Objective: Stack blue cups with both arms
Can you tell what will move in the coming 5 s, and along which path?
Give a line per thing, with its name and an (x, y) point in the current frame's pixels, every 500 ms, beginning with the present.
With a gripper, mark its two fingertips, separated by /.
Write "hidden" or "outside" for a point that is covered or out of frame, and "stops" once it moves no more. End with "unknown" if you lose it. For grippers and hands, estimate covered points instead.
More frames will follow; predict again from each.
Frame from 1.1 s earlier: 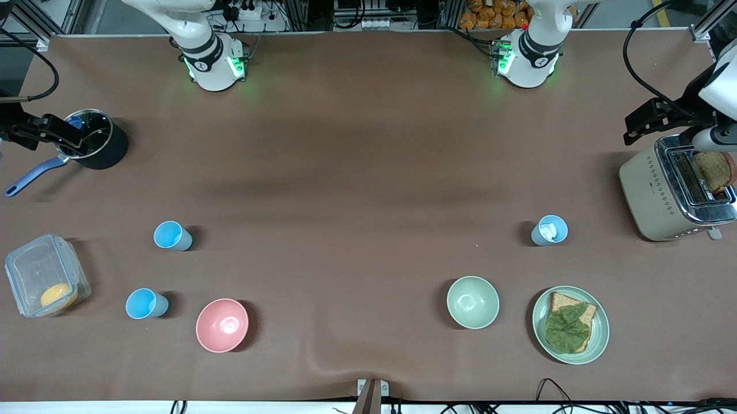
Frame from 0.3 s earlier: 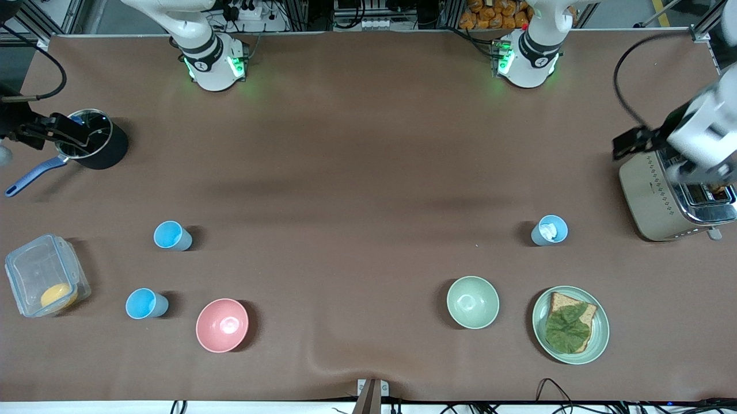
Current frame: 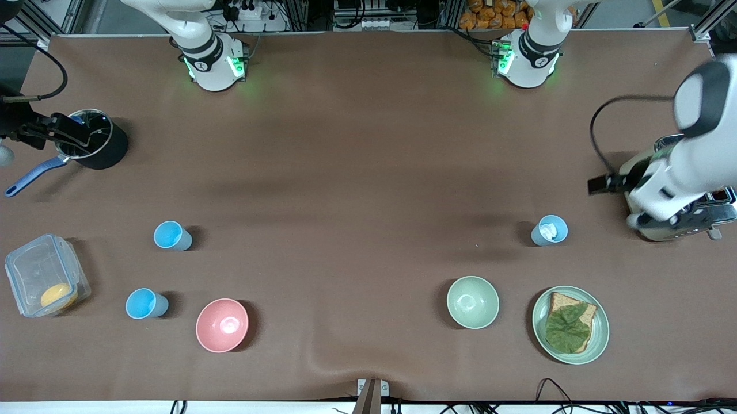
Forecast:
blue cup with white contents: (549, 230) (549, 230) (549, 230) (547, 231) (507, 240) (442, 220) (375, 197) (349, 190) stops
robot's left gripper: (590, 193)/(630, 192) (559, 227)/(591, 226) (549, 233)/(578, 231) (553, 237)/(559, 237) (520, 242)/(521, 242) (432, 220)/(432, 220) (365, 188)/(366, 187) (361, 188)/(362, 187) (347, 190)/(365, 184) (357, 187)/(389, 172) (423, 191)/(461, 178)
robot's right gripper: (46, 146)/(92, 149) (72, 131)/(115, 134) (80, 134)/(121, 137) (83, 137)/(123, 141) (104, 159)/(141, 162) (123, 180)/(156, 183) (135, 192)/(166, 195) (133, 211)/(164, 215) (137, 228)/(166, 231) (149, 227)/(176, 230) (161, 229)/(167, 229)

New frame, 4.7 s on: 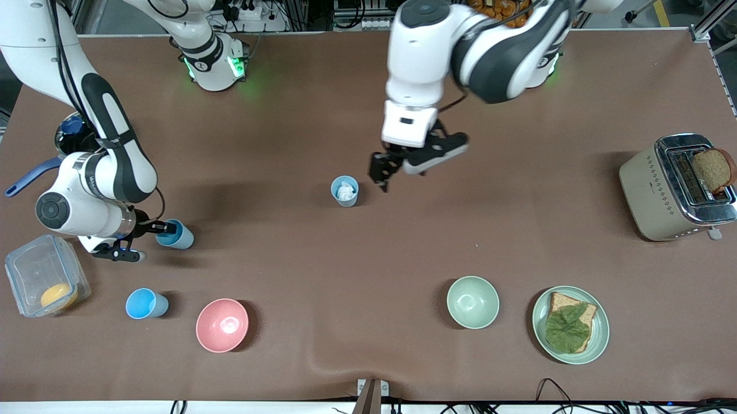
empty blue cup: (175, 235) (185, 229) (195, 223) (224, 213) (305, 193) (331, 187) (346, 184) stops
robot's left gripper: (384, 189)/(418, 174) (450, 192)/(491, 181) (518, 193)/(562, 186) (561, 188)/(606, 182) (617, 168)/(668, 164) (619, 157)/(667, 154) (626, 143)/(675, 139) (635, 136)/(685, 132) (635, 136)/(685, 132) (627, 135)/(677, 132) (618, 135)/(669, 133)
robot's right gripper: (154, 227)/(173, 230) (163, 230)/(164, 230) (164, 228)/(165, 228) (211, 213)/(212, 214) (297, 191)/(299, 192) (329, 174)/(331, 175) (337, 177)/(338, 178) (329, 179)/(338, 183) (245, 192)/(279, 197) (148, 188)/(187, 187) (81, 160)/(125, 160)

